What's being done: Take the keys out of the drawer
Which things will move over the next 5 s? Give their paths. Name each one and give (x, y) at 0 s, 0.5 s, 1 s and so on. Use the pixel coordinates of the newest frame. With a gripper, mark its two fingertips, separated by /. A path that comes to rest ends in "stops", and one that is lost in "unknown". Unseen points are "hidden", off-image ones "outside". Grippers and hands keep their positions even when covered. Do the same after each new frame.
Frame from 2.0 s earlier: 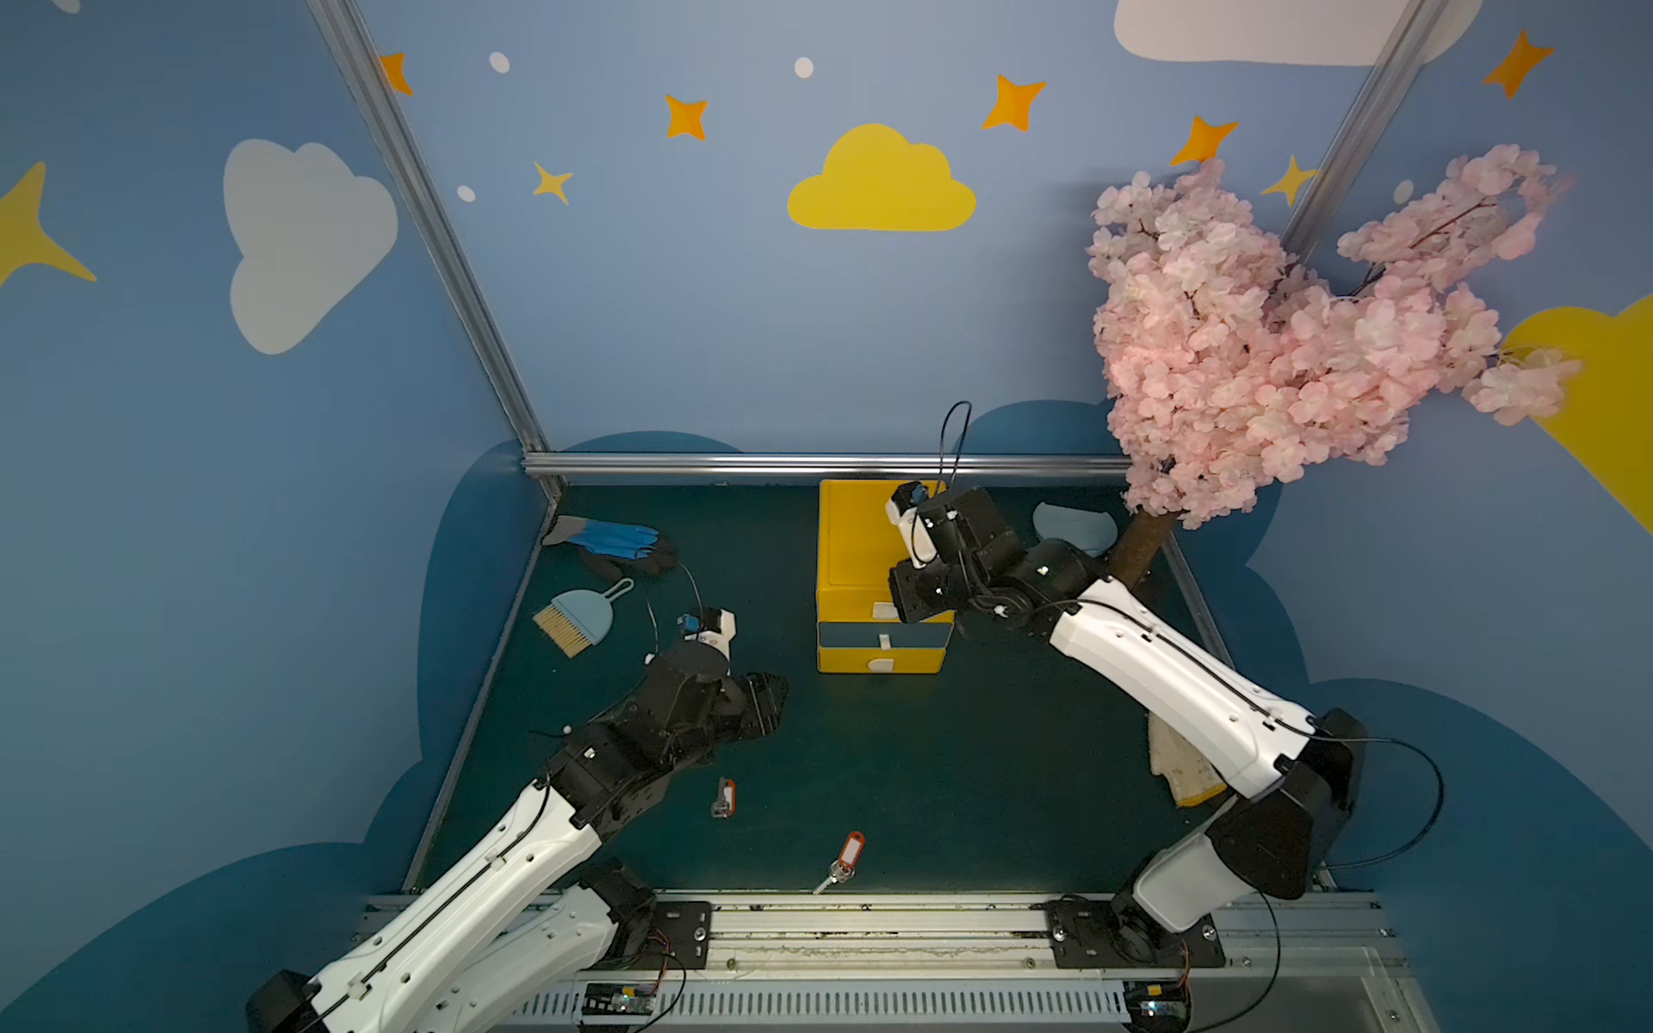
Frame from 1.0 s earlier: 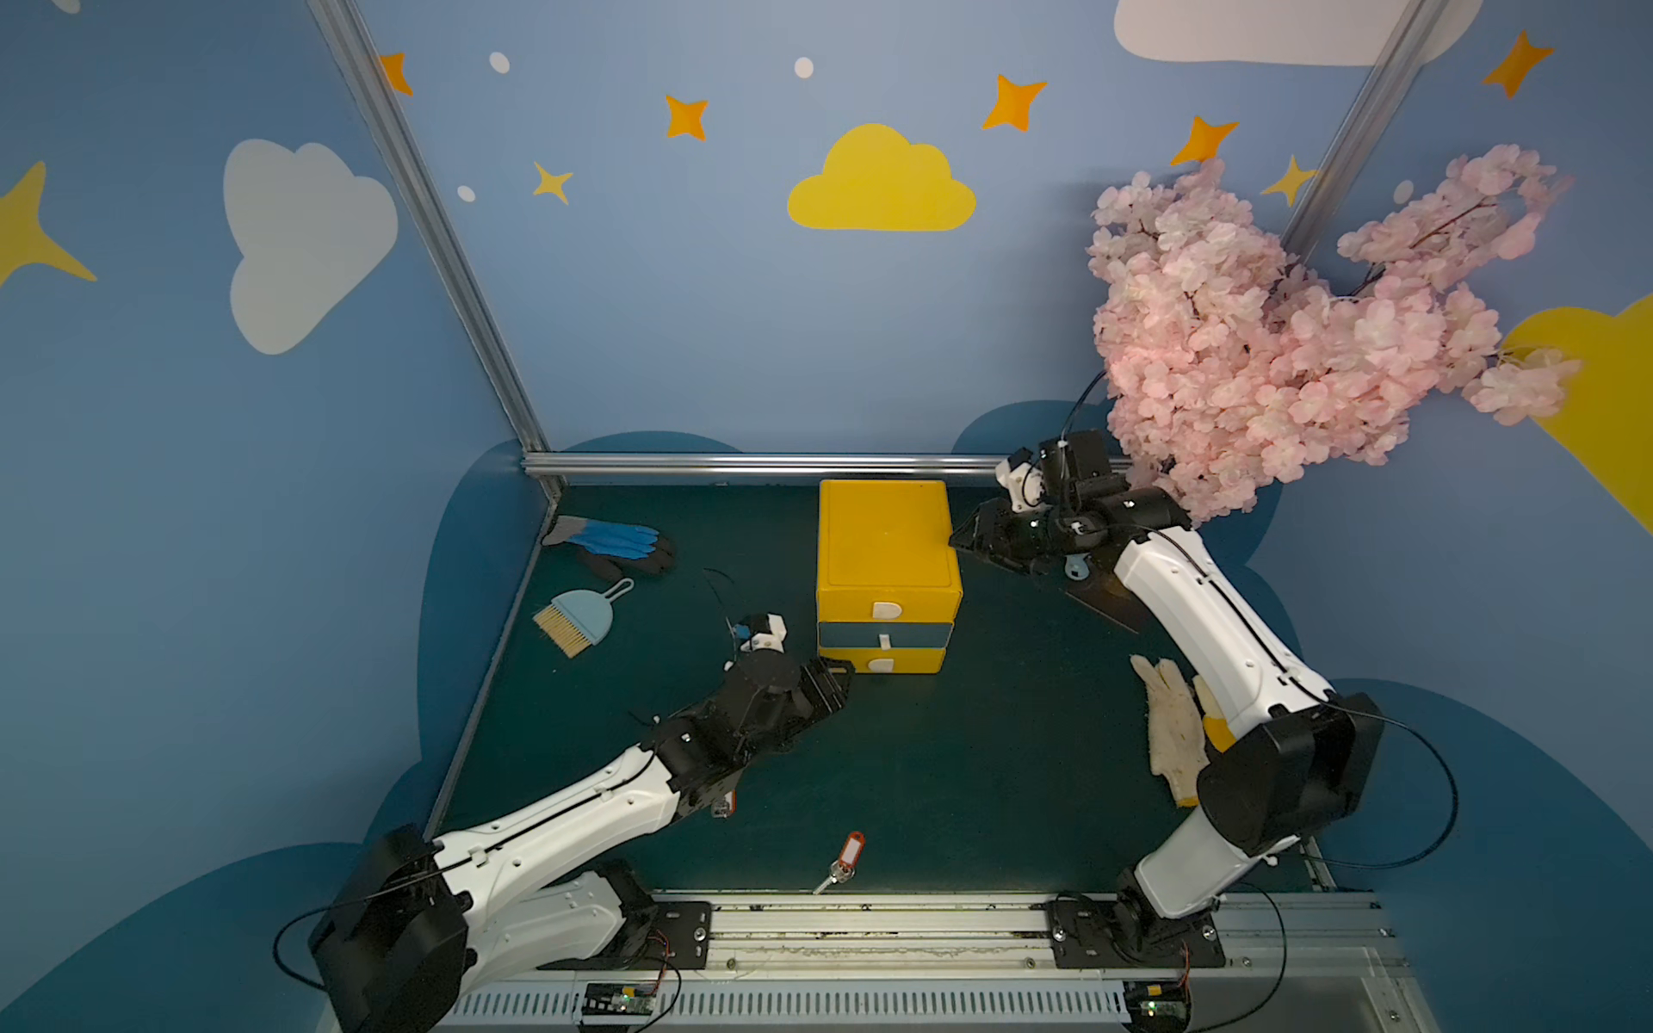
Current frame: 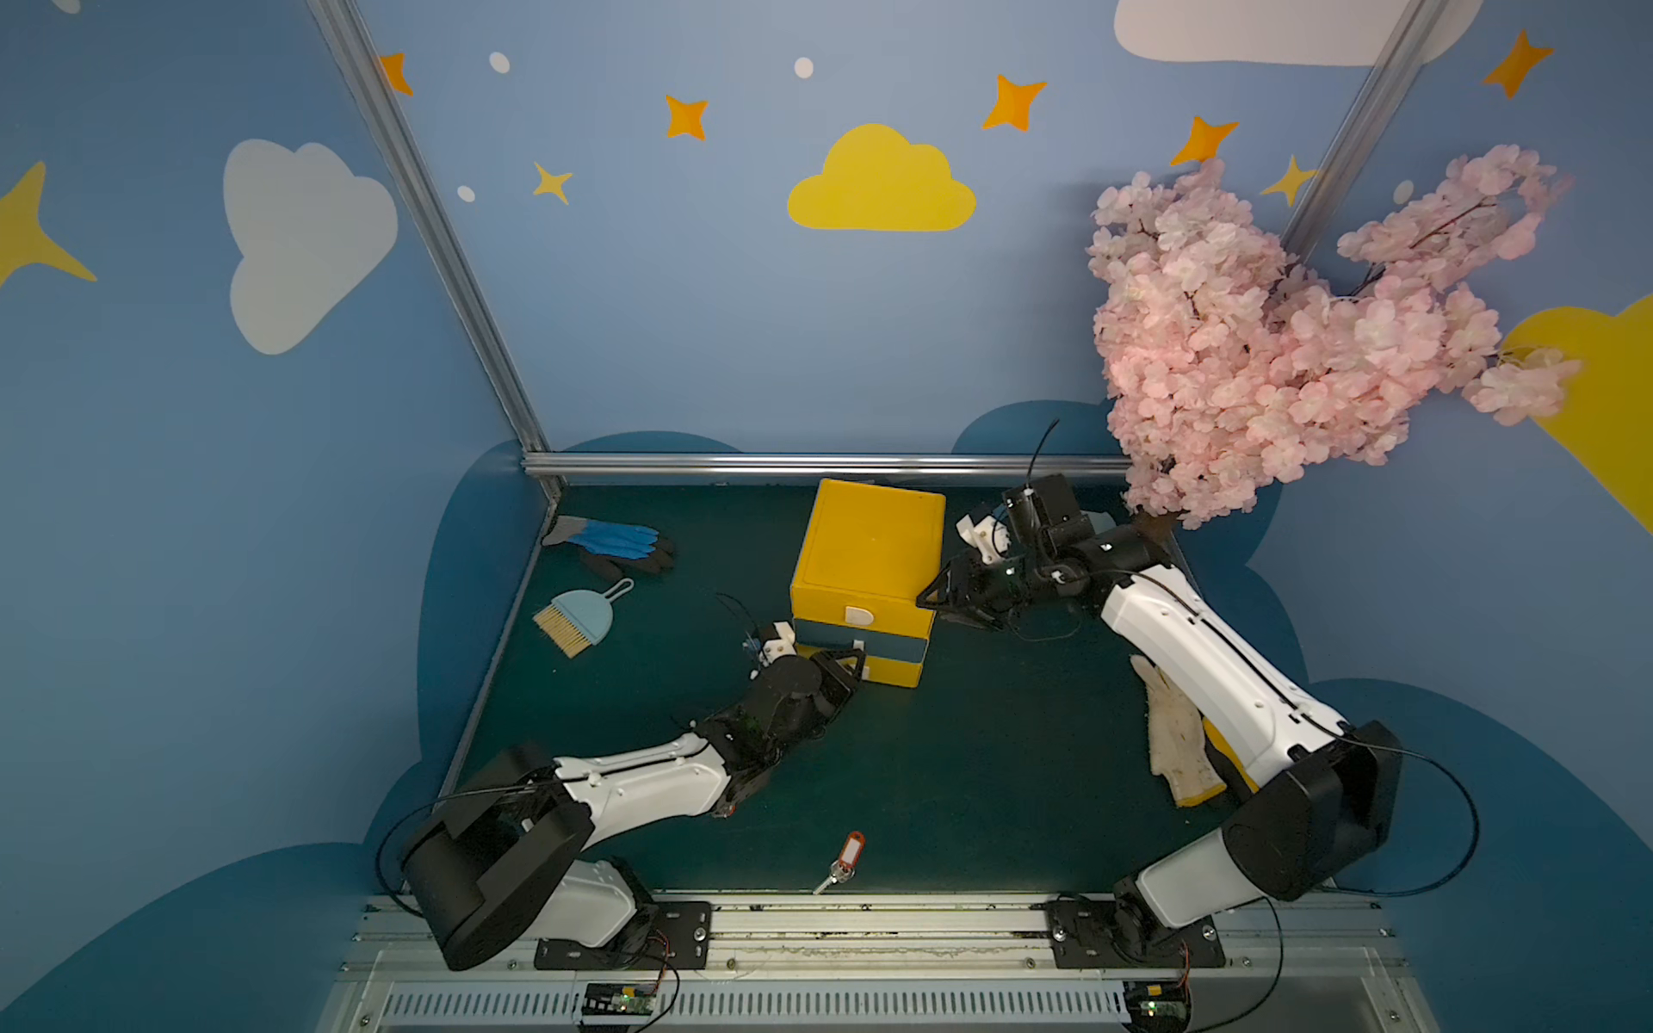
teal drawer: (860, 633) (860, 633) (860, 633) (860, 633) (860, 638) (858, 651) (856, 669) (855, 686) stops
key with black tag: hidden hidden hidden hidden hidden (847, 633) (846, 649) (844, 667) stops
key with white-labelled black tag: hidden hidden hidden hidden hidden (811, 628) (810, 646) (807, 663) stops
left gripper: (860, 651)/(863, 666) (860, 651)/(863, 664) (858, 648)/(863, 658) (858, 648)/(863, 656) (855, 656)/(860, 661) (852, 679)/(858, 684) (850, 714)/(855, 719) (847, 746)/(852, 751) (840, 749)/(849, 759) (832, 749)/(845, 764) (811, 687)/(819, 718)
right gripper: (917, 599)/(940, 615) (919, 602)/(943, 617) (920, 601)/(943, 617) (920, 599)/(943, 615) (920, 591)/(943, 609) (909, 571)/(935, 586) (909, 565)/(935, 581) (909, 560)/(935, 576) (910, 560)/(936, 576) (912, 560)/(938, 576) (943, 532)/(966, 550)

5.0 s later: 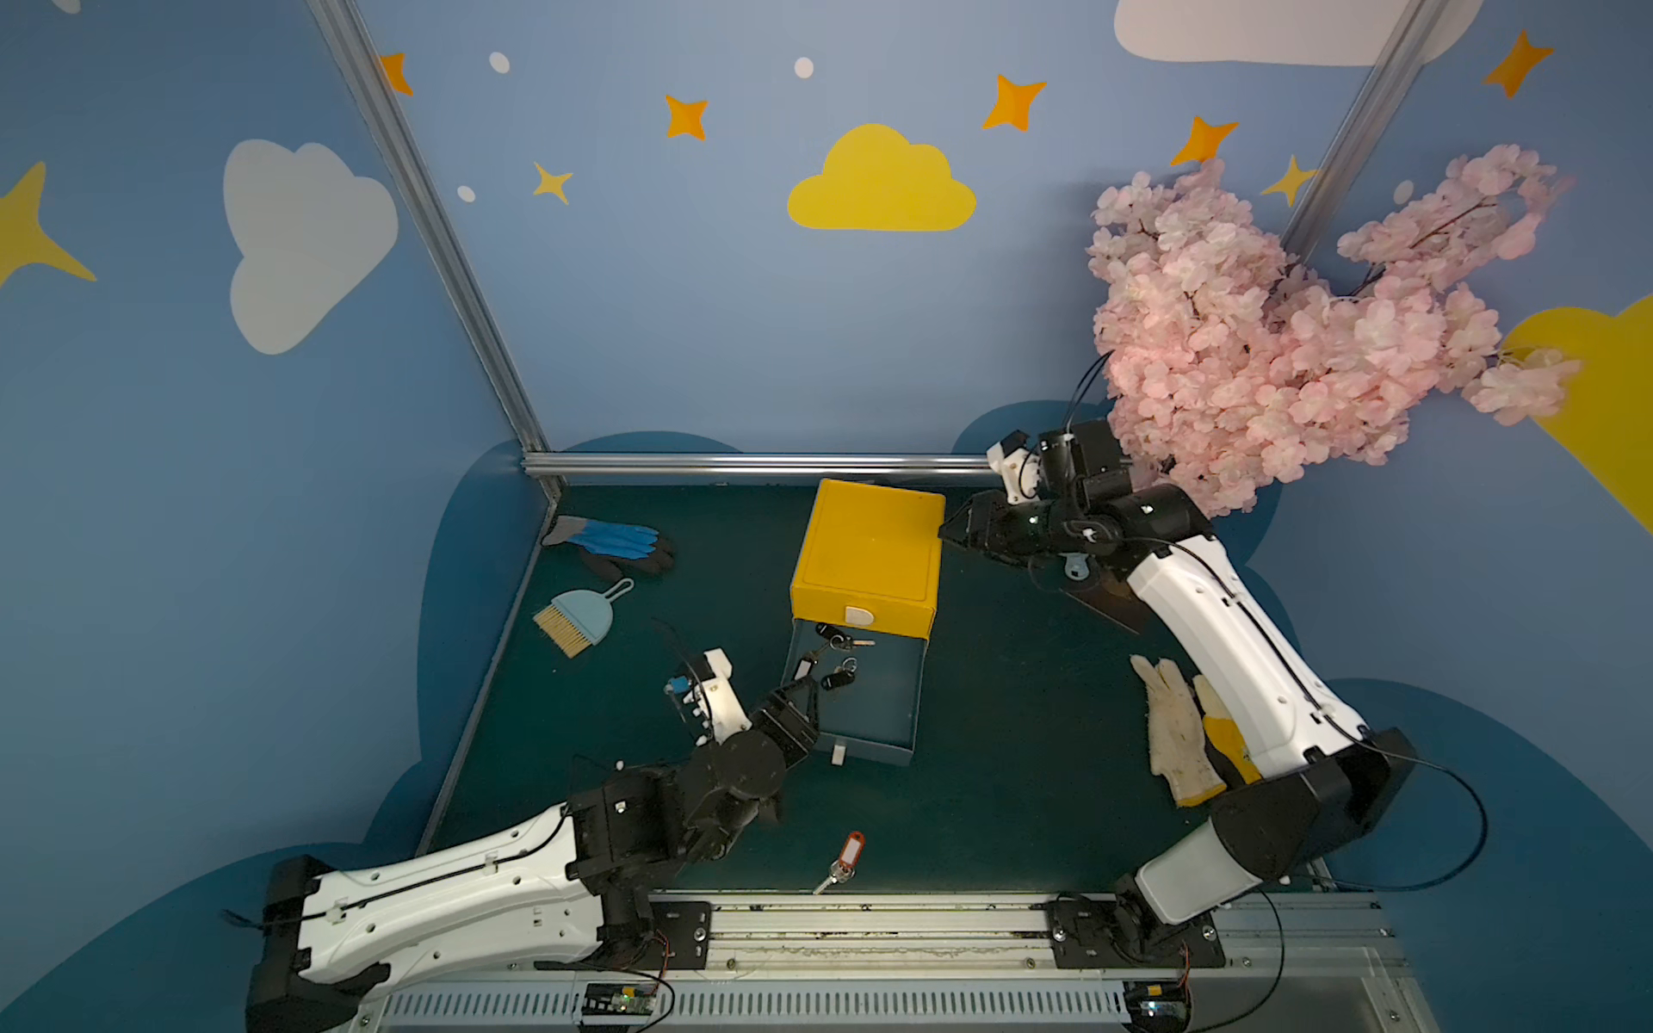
left gripper: (811, 687)/(819, 718) (757, 615)/(759, 643) (767, 628)/(765, 656) (759, 648)/(757, 677) stops
right gripper: (943, 532)/(966, 550) (896, 607)/(920, 635) (850, 646)/(873, 671) (829, 640)/(855, 666) (824, 664)/(845, 684) (825, 677)/(847, 697) (826, 688)/(849, 708) (824, 690)/(845, 709) (824, 690)/(841, 706) stops

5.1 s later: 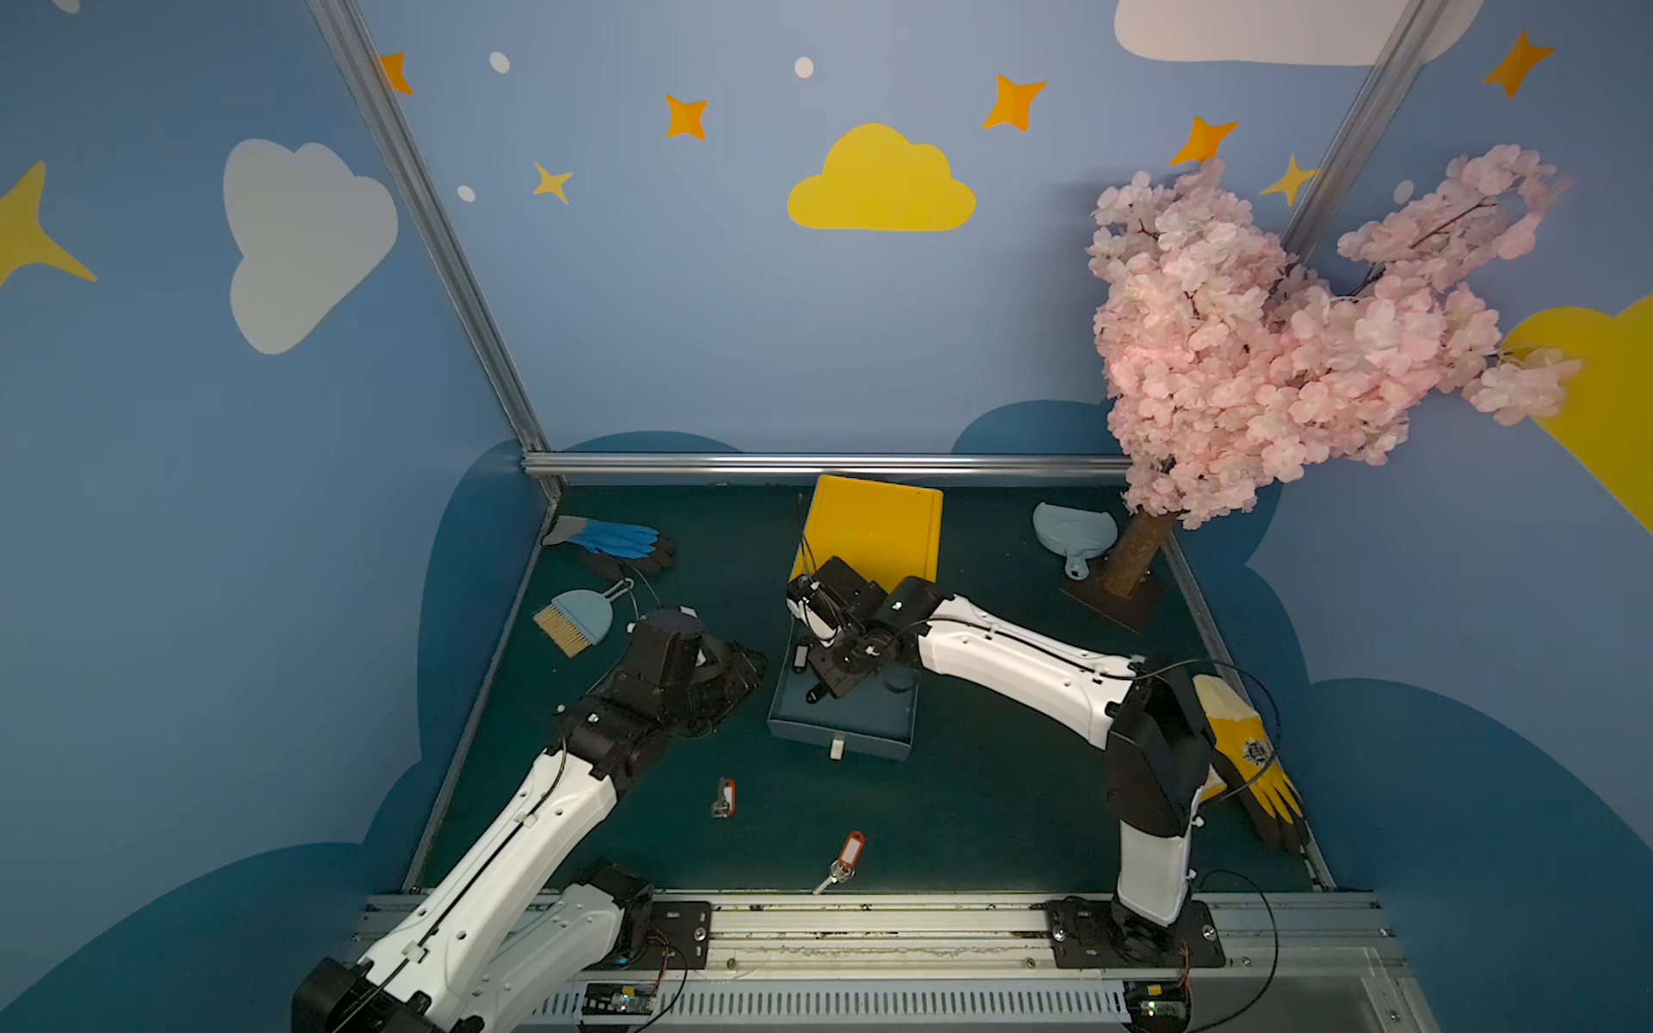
key with black tag: (821, 687) (824, 705) (824, 705) (821, 700) (824, 710) (824, 714) hidden hidden (842, 682) (865, 671) (938, 696)
left gripper: (765, 653)/(762, 682) (759, 651)/(757, 679) (757, 656)/(754, 684) (757, 659)/(754, 687) (757, 659)/(754, 687) (755, 656)/(752, 685) (754, 657)/(752, 686) (755, 658)/(752, 687) (757, 656)/(754, 684) (783, 628)/(780, 659) (876, 632)/(872, 664)
right gripper: (821, 682)/(837, 695) (824, 682)/(837, 695) (816, 692)/(834, 708) (819, 697)/(837, 713) (829, 697)/(842, 708) (825, 691)/(844, 703) (829, 697)/(846, 708) (837, 702)/(849, 709) (850, 684)/(860, 692) (878, 669)/(891, 682) (951, 696)/(959, 709)

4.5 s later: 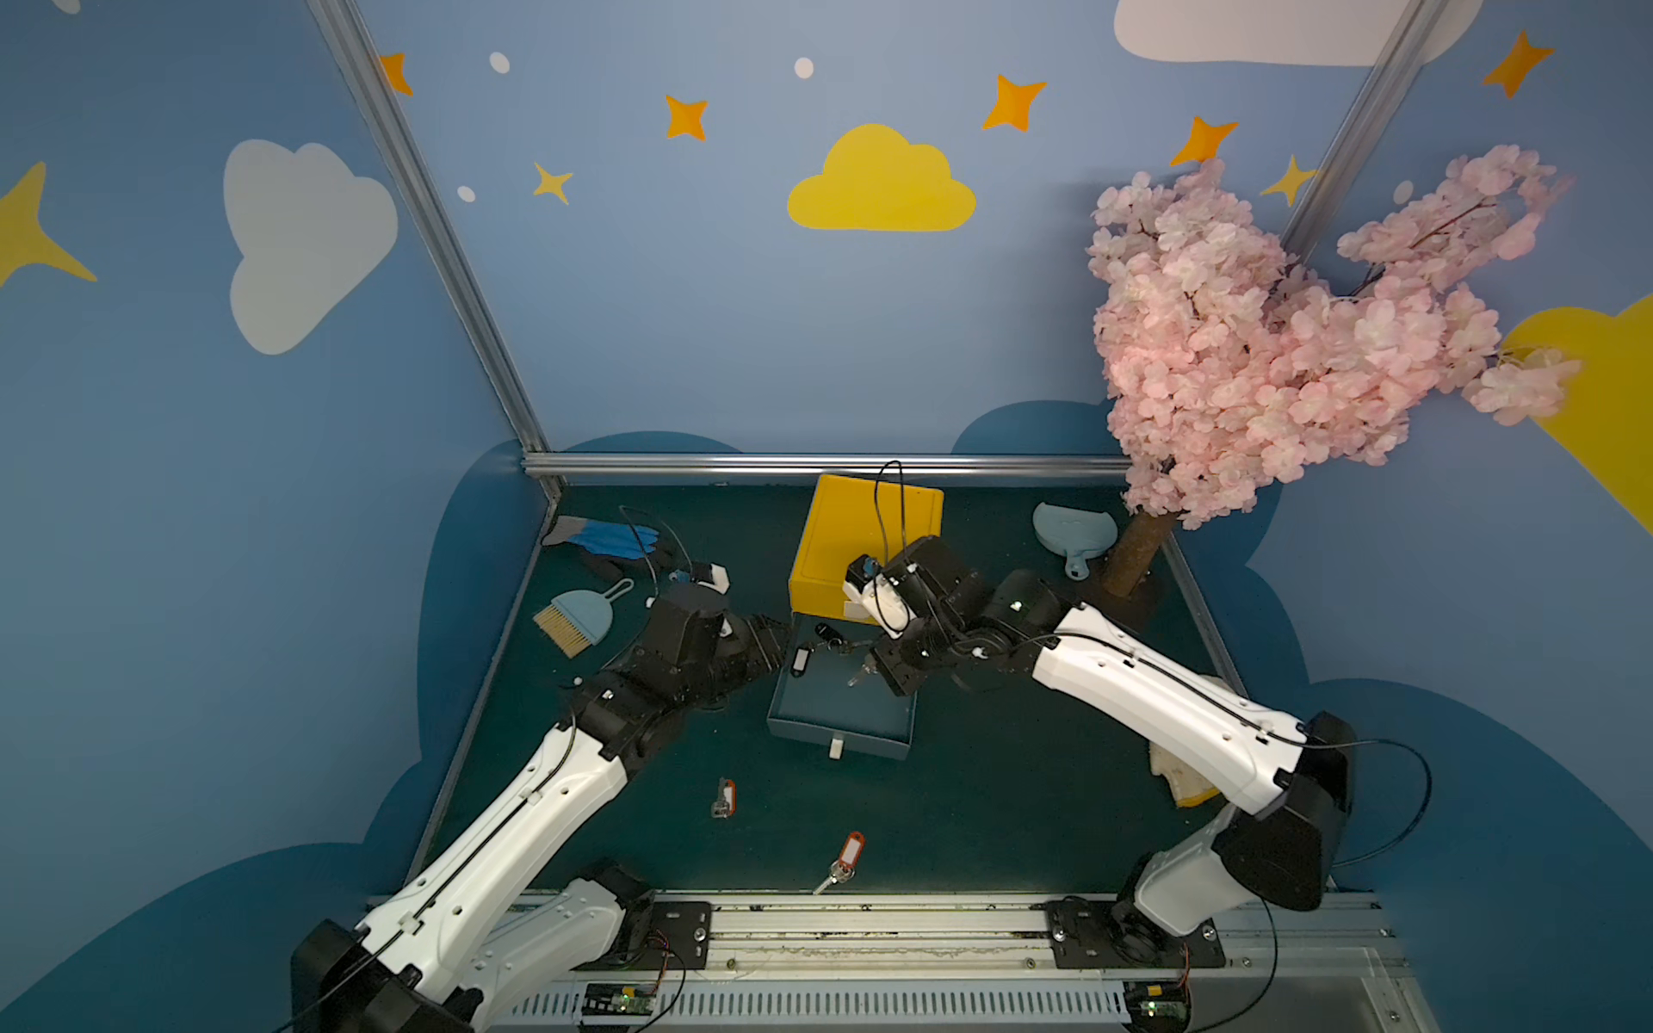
key with black tag: (865, 671) (938, 696) (1011, 721) (1014, 747) (1000, 768) stops
left gripper: (783, 628)/(780, 659) (876, 632)/(872, 664) (970, 637)/(963, 670) (978, 644)/(970, 679) (949, 654)/(941, 690) (876, 649)/(870, 689) (805, 654)/(800, 691) (756, 668)/(751, 699) stops
right gripper: (878, 669)/(891, 682) (951, 696)/(959, 709) (1024, 723)/(1027, 736) (1023, 726)/(1029, 742) (1010, 696)/(1026, 726) (946, 678)/(972, 715) (873, 660)/(902, 696) (816, 647)/(844, 677) (802, 652)/(827, 678) (795, 659)/(818, 682) (793, 663)/(817, 684)

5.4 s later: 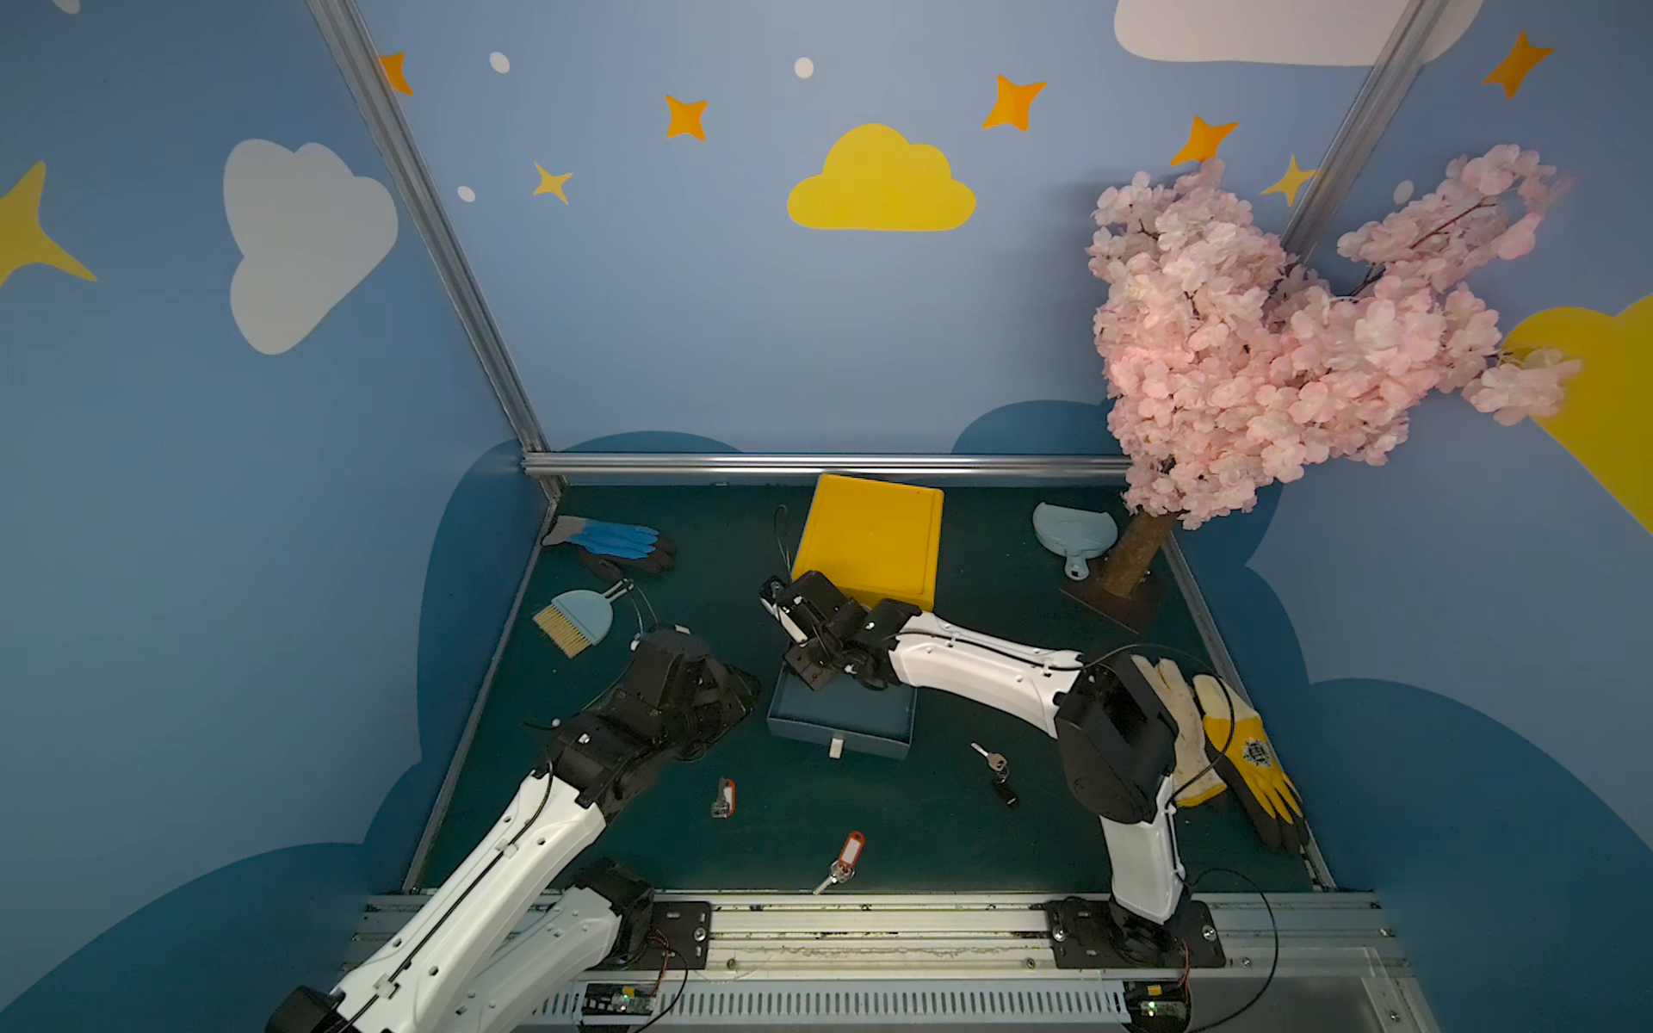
key with white-labelled black tag: hidden hidden (806, 656) (823, 671) (860, 689) (919, 706) (982, 723) (993, 742) (995, 759) (987, 772) (984, 777)
left gripper: (754, 677)/(749, 708) (757, 674)/(752, 705) (762, 664)/(757, 695) (773, 660)/(767, 691) (817, 665)/(809, 699) (876, 659)/(868, 695) (917, 659)/(909, 695) (924, 660)/(917, 695) (920, 662)/(912, 697) (887, 669)/(877, 706) (839, 671)/(832, 709)
right gripper: (796, 666)/(814, 684) (801, 664)/(811, 674) (808, 659)/(819, 669) (831, 668)/(842, 681) (871, 684)/(881, 697) (932, 704)/(939, 717) (992, 723)/(997, 736) (999, 740)/(1004, 753) (998, 741)/(1007, 764) (977, 704)/(992, 737) (921, 670)/(944, 711)

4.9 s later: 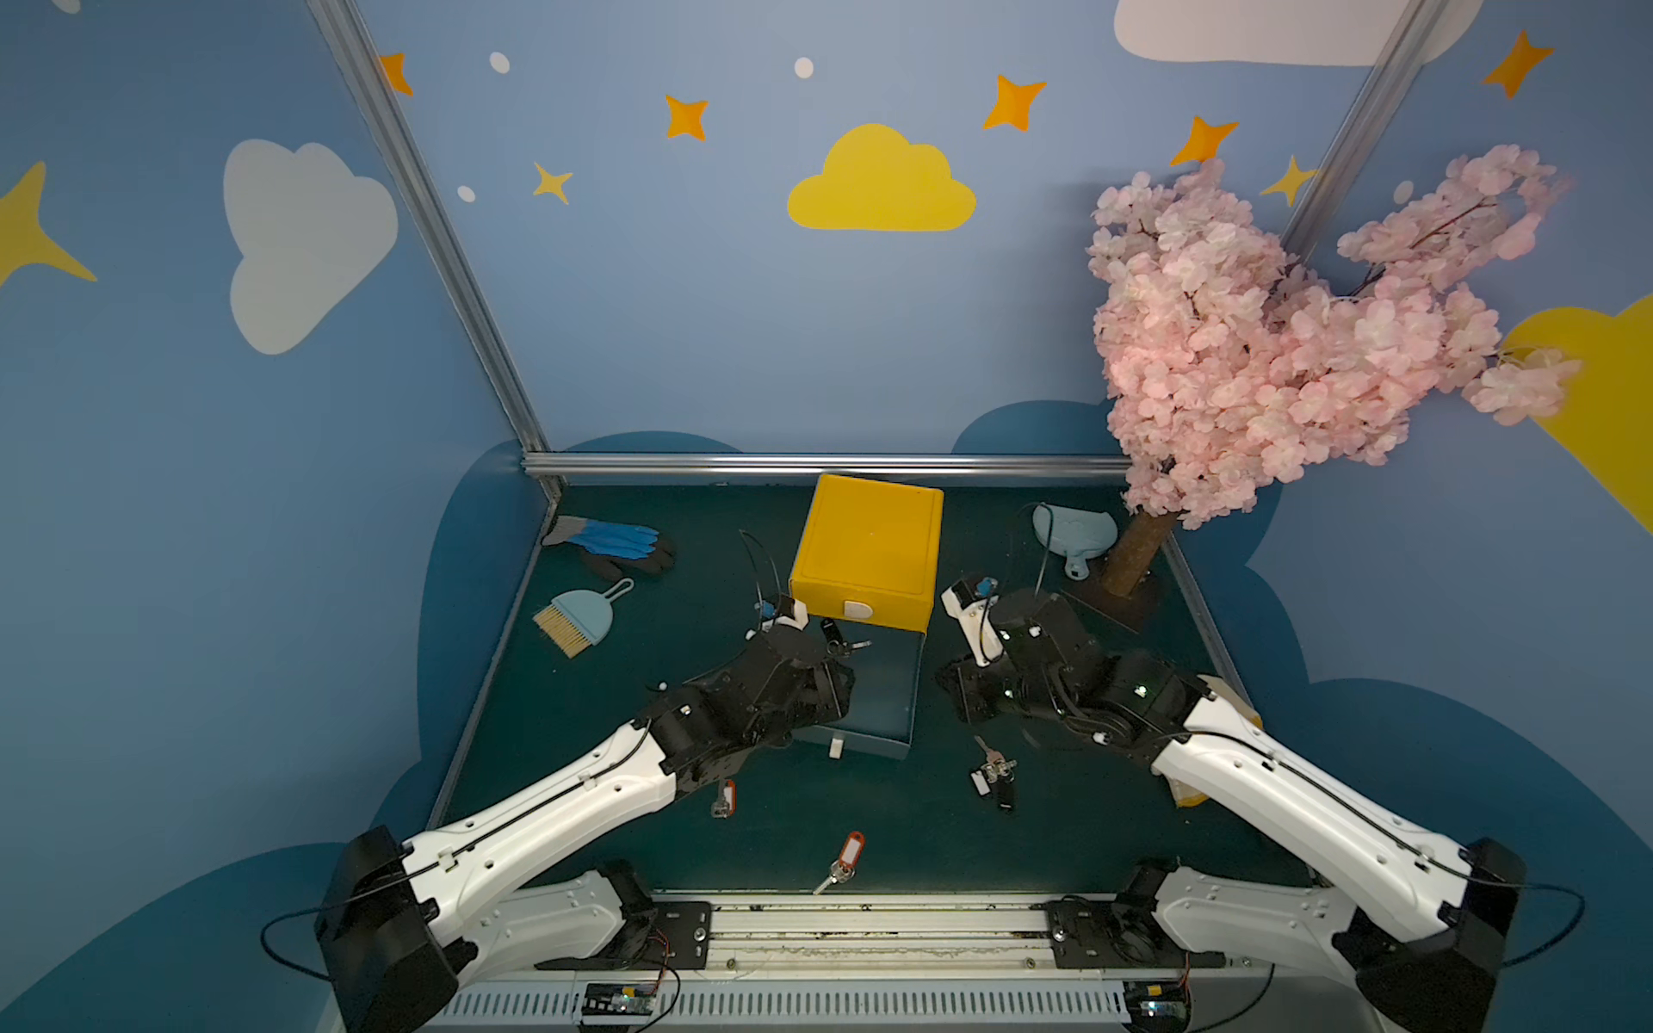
left gripper: (852, 671)/(845, 710) (788, 669)/(780, 705) (767, 674)/(762, 710) stops
right gripper: (938, 674)/(961, 715) (855, 656)/(878, 692) (811, 646)/(837, 674) (811, 659)/(837, 685) stops

